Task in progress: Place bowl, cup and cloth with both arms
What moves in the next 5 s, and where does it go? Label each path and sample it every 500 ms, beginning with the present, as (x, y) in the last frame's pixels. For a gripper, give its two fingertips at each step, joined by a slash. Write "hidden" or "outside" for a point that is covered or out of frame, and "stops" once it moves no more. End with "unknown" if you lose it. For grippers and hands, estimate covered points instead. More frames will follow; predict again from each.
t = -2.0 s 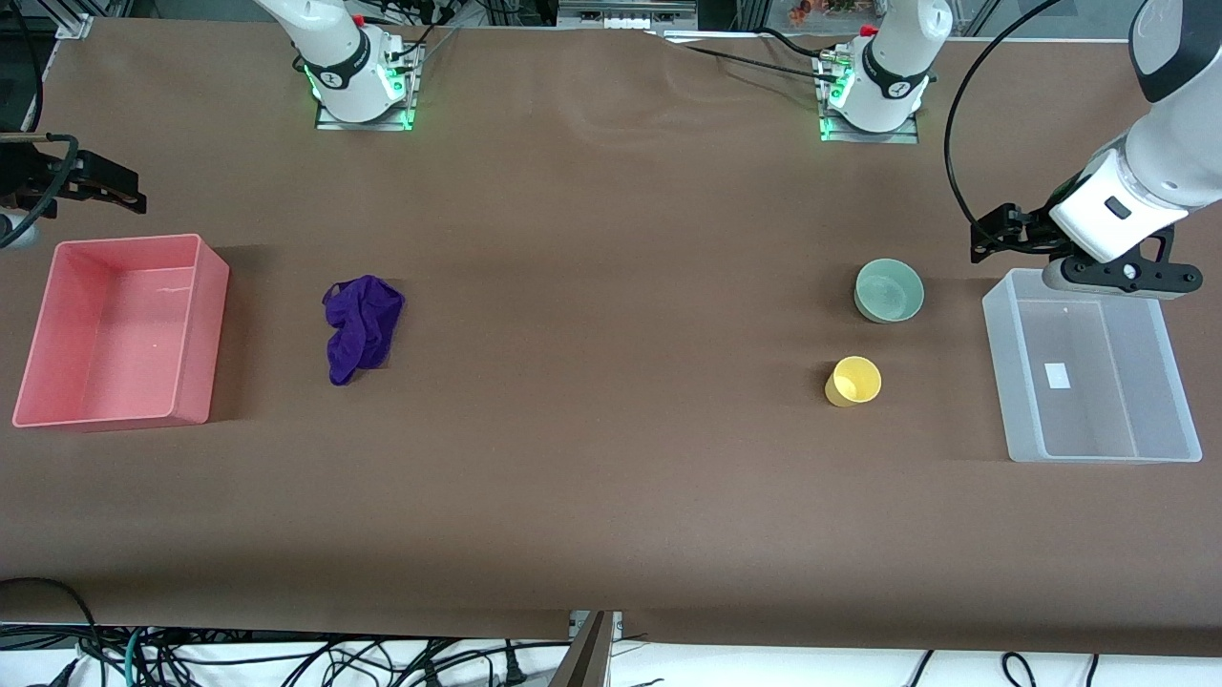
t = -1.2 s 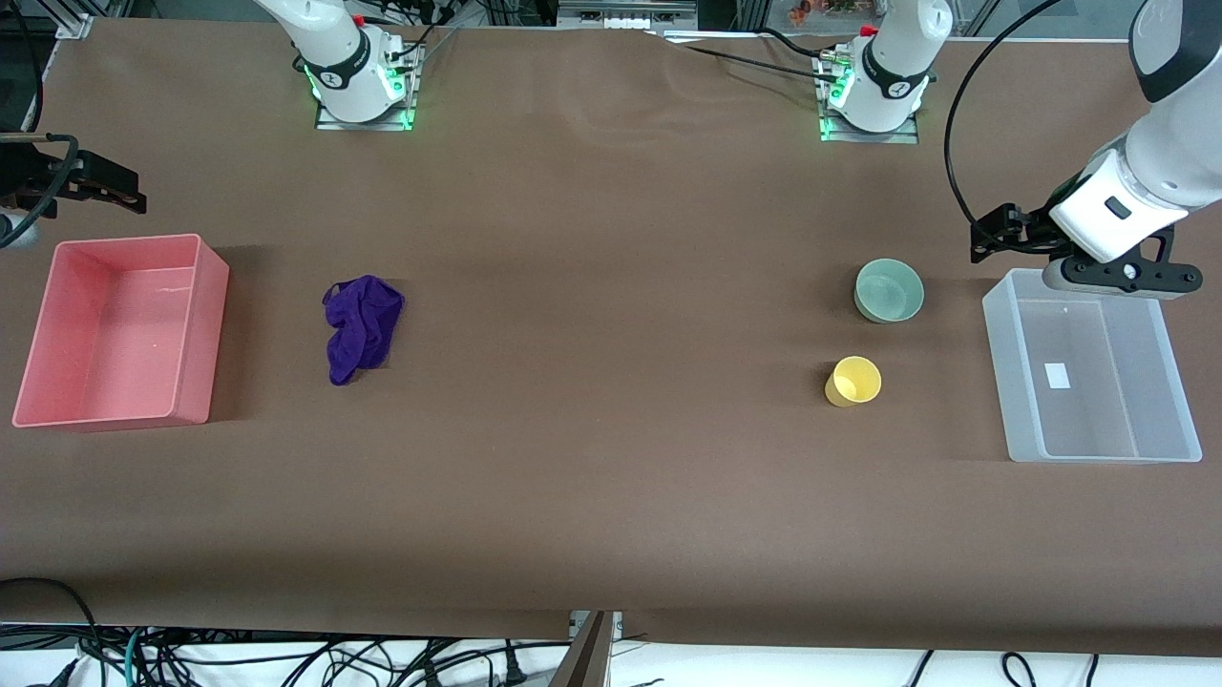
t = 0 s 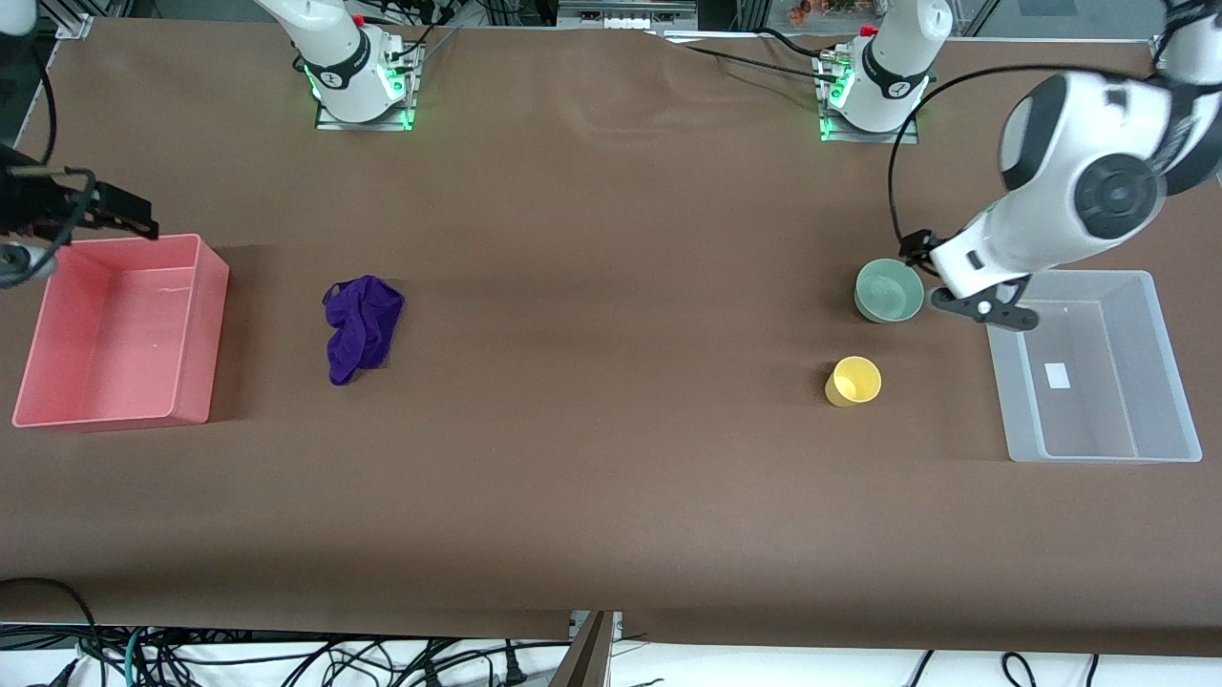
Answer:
green bowl: (890, 290) (890, 290) (889, 290) (882, 288) (882, 297) (951, 290) (1091, 286) (1083, 329) (1068, 341) stops
purple cloth: (361, 326) (361, 326) (361, 326) (361, 326) (361, 326) (361, 326) (361, 326) (337, 321) (206, 297) (161, 294) (126, 293)
robot's left gripper: (911, 259)/(971, 274) (880, 284)/(929, 304) (877, 291)/(921, 315) (885, 299)/(906, 313) (905, 315)/(907, 316) (981, 311)/(983, 312) (1122, 312)/(1124, 314) (1109, 351)/(1111, 353) (1093, 358)/(1097, 362) (1111, 353)/(1146, 387) (1051, 350)/(1105, 388)
robot's right gripper: (72, 239)/(152, 231) (173, 315)/(238, 305) (261, 325)/(314, 318) (306, 311)/(354, 309) (325, 313)/(371, 311) (336, 321)/(379, 319) (358, 325)/(365, 325) (329, 316)/(333, 316) (190, 295)/(195, 294) (99, 287)/(105, 286) (112, 296)/(116, 294)

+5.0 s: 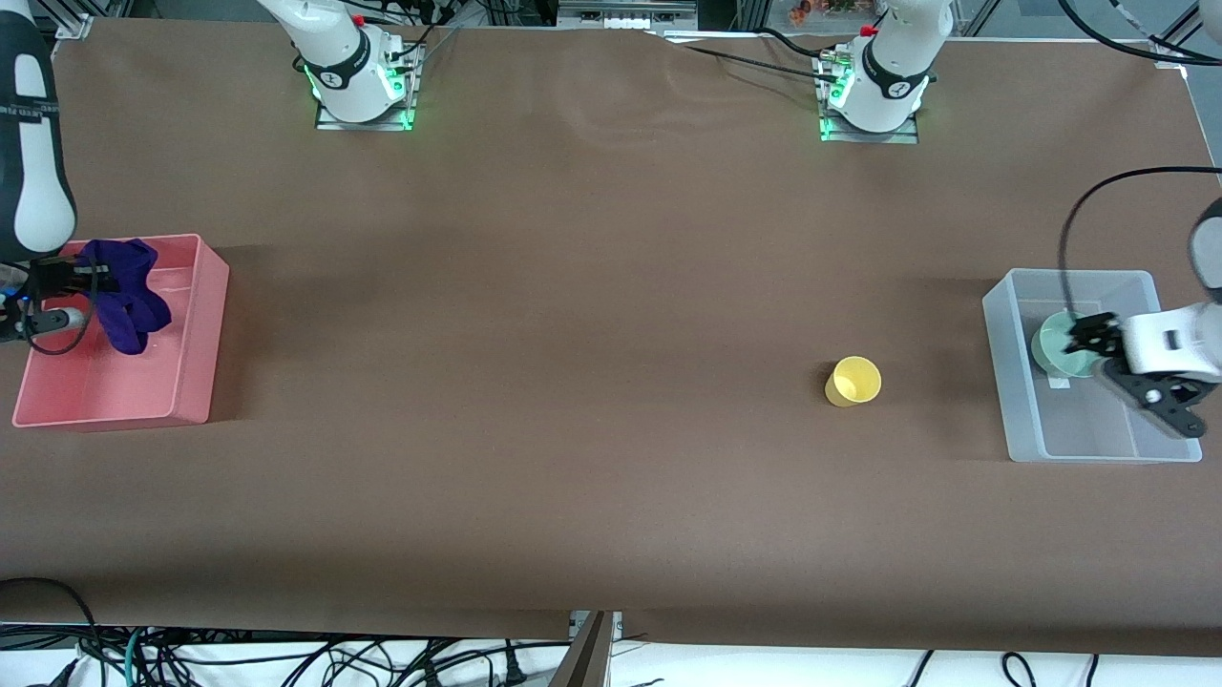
yellow cup: (853, 382) (853, 382) (853, 382) (855, 383) (858, 386) (880, 380) (964, 354) (1050, 323) (1082, 314) (1073, 324) (1070, 329)
purple cloth: (124, 292) (143, 301) (151, 313) stops
robot's left gripper: (1065, 348)/(1119, 387) (922, 371)/(978, 393) (878, 392)/(930, 409) (862, 387)/(908, 403) (874, 393)/(884, 397) (884, 391)/(887, 392) (979, 358)/(982, 359) (1098, 326)/(1100, 328) (1096, 328)/(1098, 330) (1089, 333)/(1092, 335) (1103, 329)/(1124, 346)
robot's right gripper: (109, 296)/(114, 295) (126, 305)/(131, 303) (146, 320)/(150, 319) (141, 328)/(176, 320) (92, 324)/(145, 311) (55, 325)/(114, 305) (105, 315)/(167, 297) (130, 263)/(201, 254) (95, 233)/(171, 225) (63, 241)/(145, 232) (66, 225)/(148, 220)

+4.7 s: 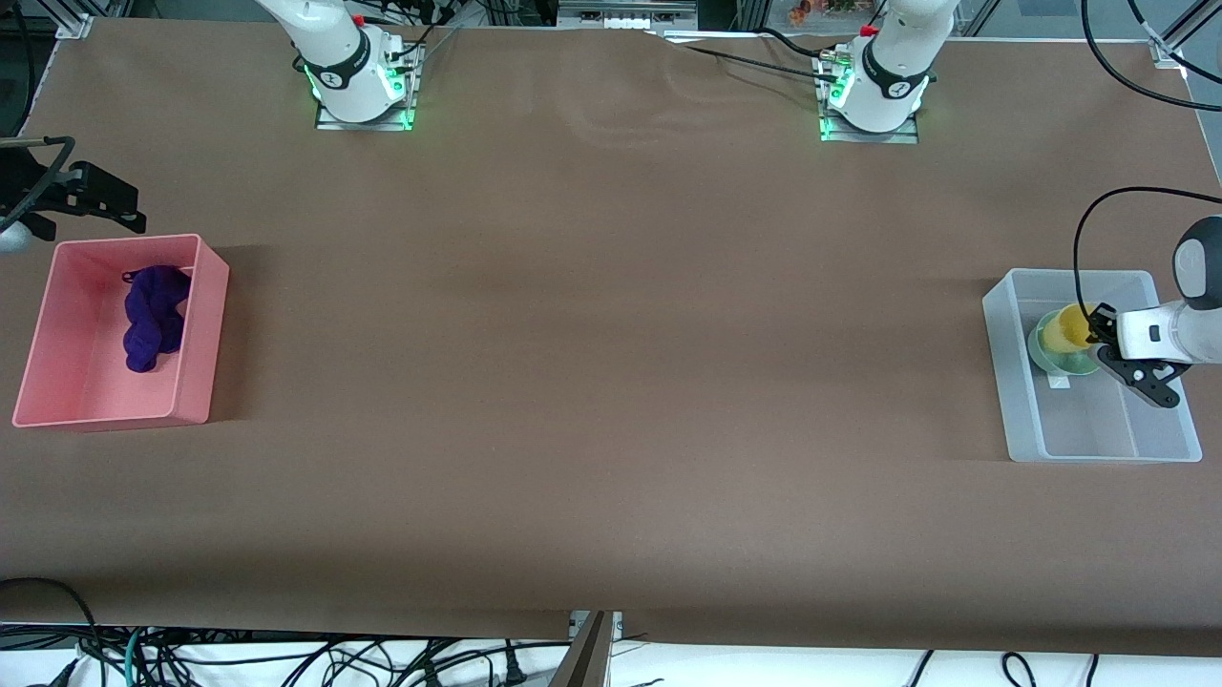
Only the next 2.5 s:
robot's left gripper: (1092, 333)/(1096, 336) (1113, 320)/(1154, 351) (1057, 273)/(1120, 304) (985, 250)/(1056, 270) (980, 247)/(1052, 258) (975, 252)/(1046, 255)

